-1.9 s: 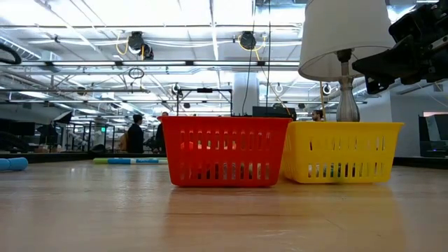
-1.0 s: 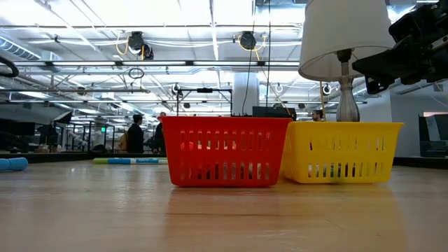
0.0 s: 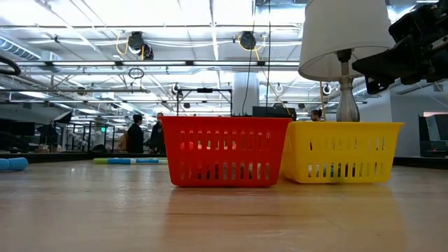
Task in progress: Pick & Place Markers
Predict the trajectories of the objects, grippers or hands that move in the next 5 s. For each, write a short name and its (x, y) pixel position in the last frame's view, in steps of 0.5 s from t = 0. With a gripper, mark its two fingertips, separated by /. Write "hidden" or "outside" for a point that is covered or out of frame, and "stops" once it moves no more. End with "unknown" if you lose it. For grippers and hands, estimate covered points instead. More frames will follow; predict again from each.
thick light blue marker: (3, 165) (3, 165) (3, 165) (3, 165) (3, 165) (4, 165) (4, 165) (5, 165) (18, 166) (85, 167) (179, 168)
robot's left gripper: outside outside outside outside outside outside outside outside outside outside (59, 143)/(64, 136)

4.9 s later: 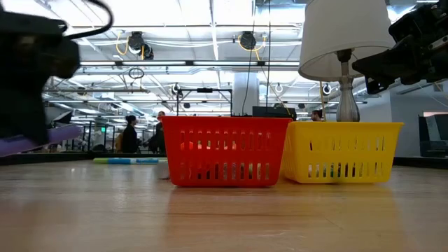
purple marker: (29, 141) (94, 77) (155, 39) (210, 54) (225, 98) (221, 113) (220, 119) (220, 141) stops
robot's left gripper: (39, 150)/(44, 144) (122, 95)/(126, 81) (181, 39)/(183, 21) (227, 60)/(234, 47) (245, 106)/(254, 96) (230, 119)/(240, 112) (231, 119)/(240, 112) (226, 121)/(244, 109) (207, 106)/(228, 91) (162, 124)/(175, 122) (169, 158)/(171, 158)

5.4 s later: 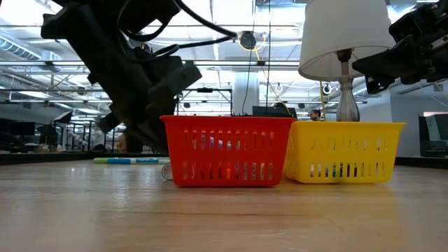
thick light blue marker: (176, 169) (151, 169) (105, 170) (68, 173) (60, 173) (52, 174) (53, 174) (63, 174) (72, 173) (71, 174) (83, 173)
robot's left gripper: (183, 154)/(183, 154) (175, 165)/(177, 165) (140, 135)/(140, 135) (25, 99)/(22, 98) (76, 105)/(56, 96) (21, 137)/outside (39, 154)/outside (84, 157)/(42, 169) (93, 178)/(52, 192) (86, 188)/(54, 194) (93, 185)/(78, 188)

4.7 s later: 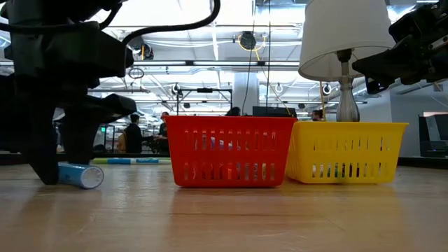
thick light blue marker: (71, 174) (91, 172) (100, 170) (106, 168) (112, 167) (123, 157) (138, 94) hidden (229, 15) (234, 80) (229, 108)
robot's left gripper: (84, 188)/(58, 193) (108, 180)/(97, 182) (103, 182)/(105, 181) (108, 175)/(111, 176) (106, 186)/(114, 186) (129, 165)/(136, 163) (153, 101)/(157, 98) outside (235, 10)/(241, 1) (241, 92)/(252, 85) (241, 100)/(253, 93)

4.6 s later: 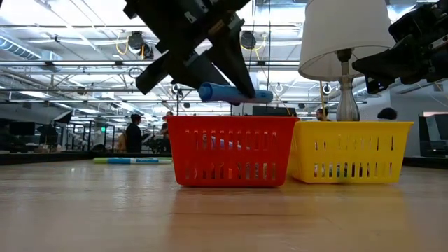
thick light blue marker: (235, 94) (227, 112) (220, 129) (214, 143) stops
robot's left gripper: (241, 98)/(253, 91) (242, 102)/(253, 94) (233, 109)/(260, 93) (228, 103)/(256, 85) (143, 64)/(154, 63) (136, 101)/(139, 105) (137, 143)/(140, 142) (138, 149)/(140, 149) (137, 160)/(138, 161) (136, 169)/(136, 169) (133, 170)/(131, 170)

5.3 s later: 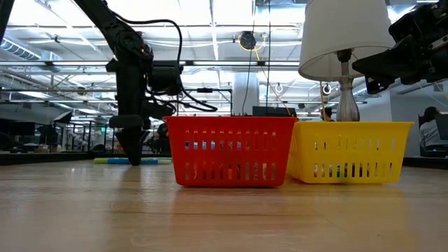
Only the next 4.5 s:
slim blue and white marker: (134, 161) (134, 161) (134, 161) (135, 162) (135, 162) (138, 161) (139, 161) (139, 161) (138, 144) (164, 156)
robot's left gripper: (133, 168)/(130, 169) (139, 150)/(136, 153) (136, 156)/(134, 159) (135, 163)/(134, 165) (136, 162)/(135, 165) (140, 163)/(140, 163) (139, 163)/(139, 163) (140, 163)/(140, 163) (132, 146)/(133, 146) (148, 125)/(152, 122)

